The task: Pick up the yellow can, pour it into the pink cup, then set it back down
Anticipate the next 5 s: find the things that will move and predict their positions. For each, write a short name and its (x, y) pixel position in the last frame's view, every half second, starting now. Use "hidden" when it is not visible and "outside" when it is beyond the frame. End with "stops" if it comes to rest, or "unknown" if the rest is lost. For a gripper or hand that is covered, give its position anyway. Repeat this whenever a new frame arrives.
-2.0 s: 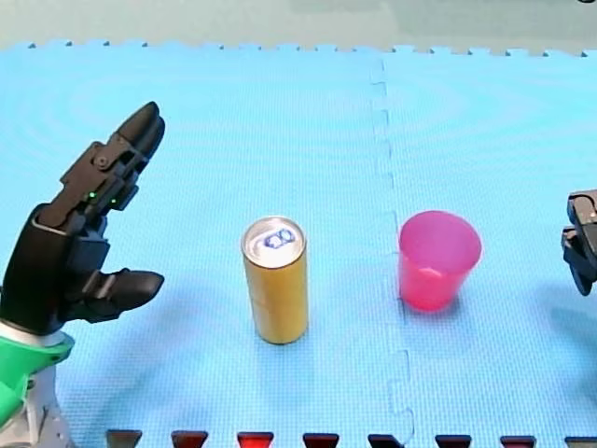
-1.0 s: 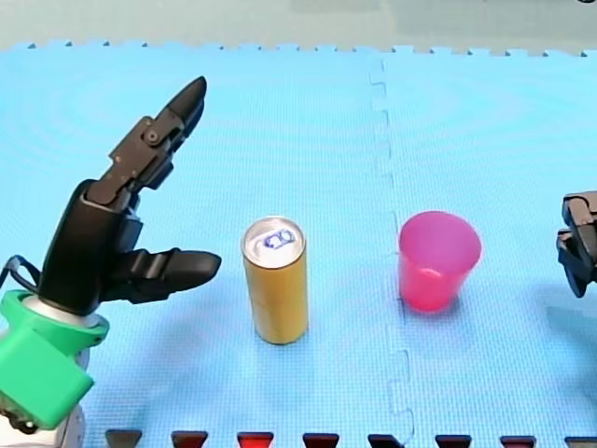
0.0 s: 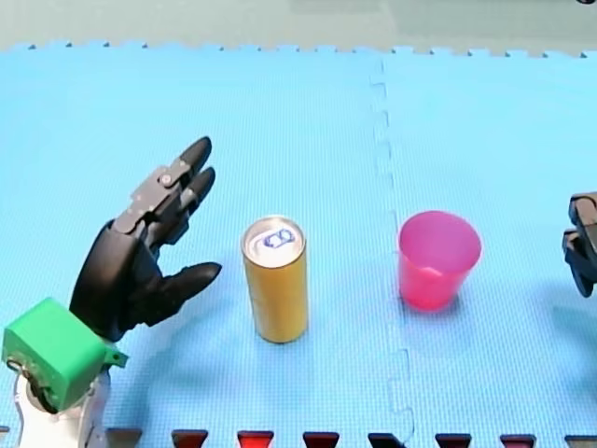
robot's left hand: (212, 209) (217, 235) (231, 258) (241, 261) (241, 258) (246, 267) (248, 266) (249, 267) (254, 271) (264, 284) (267, 287)
robot's right hand: (576, 268) (583, 268) (587, 268) (589, 271) stops

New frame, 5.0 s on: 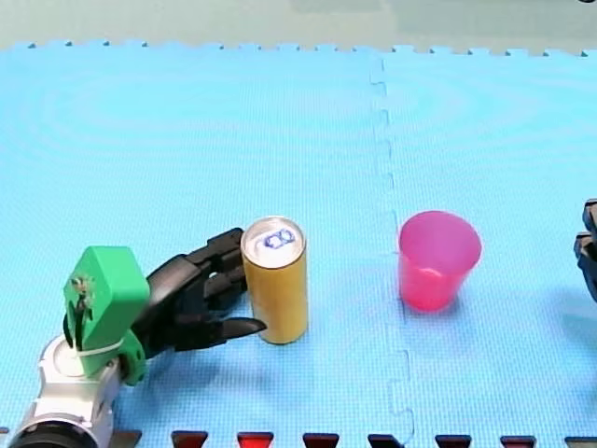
yellow can: (276, 279) (276, 279) (282, 281) (295, 273) (286, 260) (263, 208) (291, 163) (317, 165) (343, 155) (358, 157) (380, 161)
robot's left hand: (266, 287) (284, 277) (300, 280) (318, 279) (308, 272) (287, 231) (305, 169) (318, 182) (341, 163) (348, 161) (365, 162)
robot's right hand: (590, 273) (588, 273) (584, 274) (578, 274) (578, 274) (573, 274) (566, 273) (562, 272) (559, 272) (555, 274) (553, 274)

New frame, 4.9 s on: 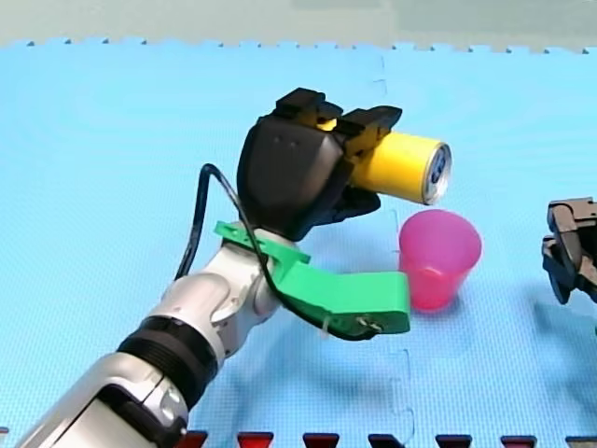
yellow can: (379, 161) (384, 155) (372, 144) (369, 144) (371, 145) (371, 145) (370, 142) (367, 136) (364, 153) (345, 179) (265, 193)
robot's left hand: (365, 164) (368, 160) (353, 146) (350, 146) (350, 147) (351, 146) (350, 145) (346, 136) (367, 159) (361, 192) (294, 202)

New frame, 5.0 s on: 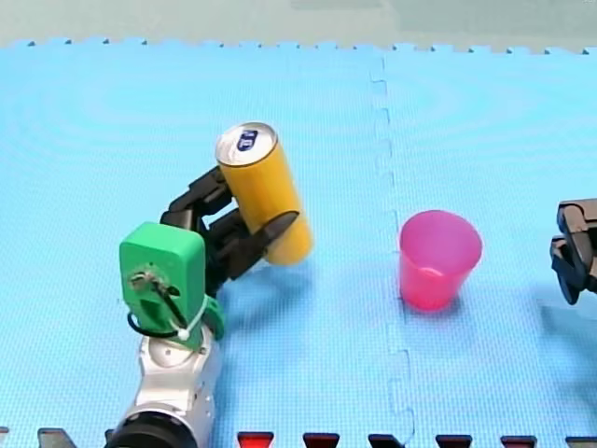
yellow can: (265, 193) (257, 206) (266, 208) (281, 231) (288, 246) stops
robot's left hand: (294, 202) (282, 213) (290, 217) (305, 243) (306, 257) (304, 262) (298, 265) (274, 270) (284, 266) (268, 245) (232, 222)
robot's right hand: (562, 274) (573, 274) (576, 276) (581, 276) (585, 276) (588, 276) (586, 277) (586, 275) (581, 278) (580, 279) (588, 275)

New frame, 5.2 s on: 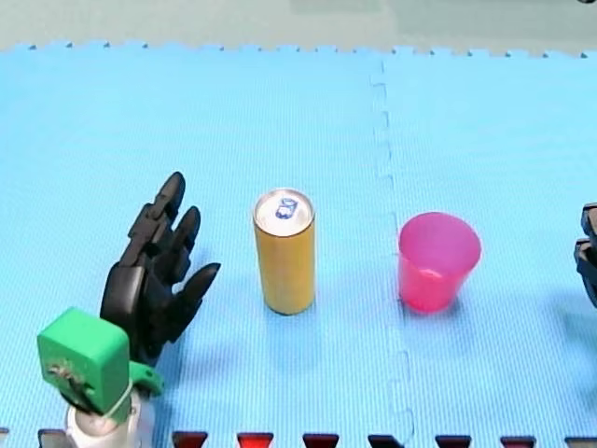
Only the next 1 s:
robot's left hand: (211, 229) (200, 233) (204, 234)

